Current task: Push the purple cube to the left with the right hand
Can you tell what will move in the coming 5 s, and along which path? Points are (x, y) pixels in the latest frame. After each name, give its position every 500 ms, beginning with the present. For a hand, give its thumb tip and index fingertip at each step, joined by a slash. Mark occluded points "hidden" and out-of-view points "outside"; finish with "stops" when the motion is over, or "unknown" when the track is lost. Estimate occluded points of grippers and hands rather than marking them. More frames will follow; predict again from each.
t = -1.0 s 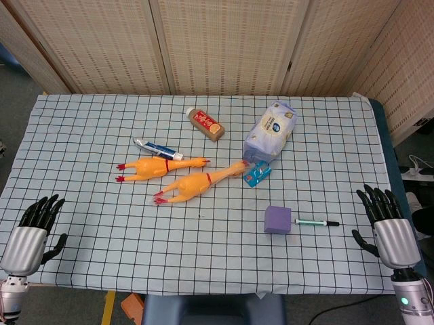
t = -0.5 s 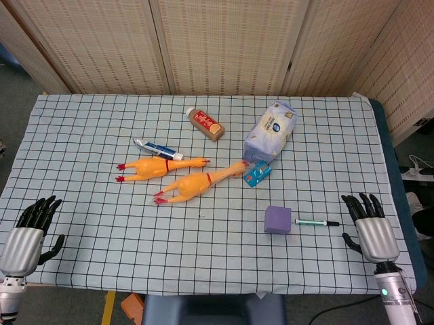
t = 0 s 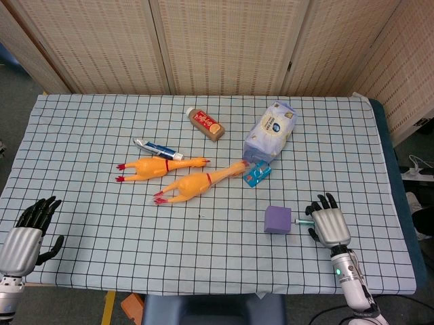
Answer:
purple cube: (277, 220) (277, 220) (277, 220) (277, 220) (277, 220) (277, 220) (269, 220) (245, 222) (218, 227) (194, 233) (178, 238)
green marker with black cap: (317, 223) (317, 223) (319, 224) (322, 227) (324, 227) (320, 224) (304, 219) (278, 218) (251, 220) (227, 223) (210, 225)
left robot hand: (62, 236)/(61, 200) (64, 238)/(64, 202) (62, 237)/(63, 201) (60, 236)/(60, 201) (56, 235)/(55, 200) (55, 236)/(53, 200) (54, 235)/(52, 200) (50, 234)/(48, 198) (48, 234)/(45, 197) (45, 234)/(41, 197) (43, 234)/(39, 196)
right robot hand: (310, 228)/(307, 211) (307, 227)/(304, 213) (306, 227)/(303, 214) (308, 228)/(306, 217) (311, 229)/(308, 218) (307, 226)/(304, 214) (291, 222)/(288, 211) (266, 222)/(261, 210) (239, 225)/(234, 213) (214, 228)/(209, 217) (197, 230)/(190, 219)

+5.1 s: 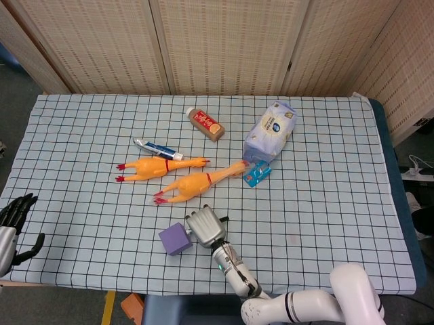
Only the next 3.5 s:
purple cube: (175, 239) (158, 246) (144, 253) (137, 257) stops
green marker with black cap: (207, 225) (191, 231) (175, 235) (177, 232) (227, 224) (269, 229) (269, 240) (269, 240)
right robot hand: (193, 231)/(187, 219) (176, 236)/(169, 225) (160, 240)/(154, 229) (161, 237)/(155, 226) (214, 230)/(209, 217) (264, 229)/(256, 208) (298, 232)/(291, 196) (335, 231)/(335, 192)

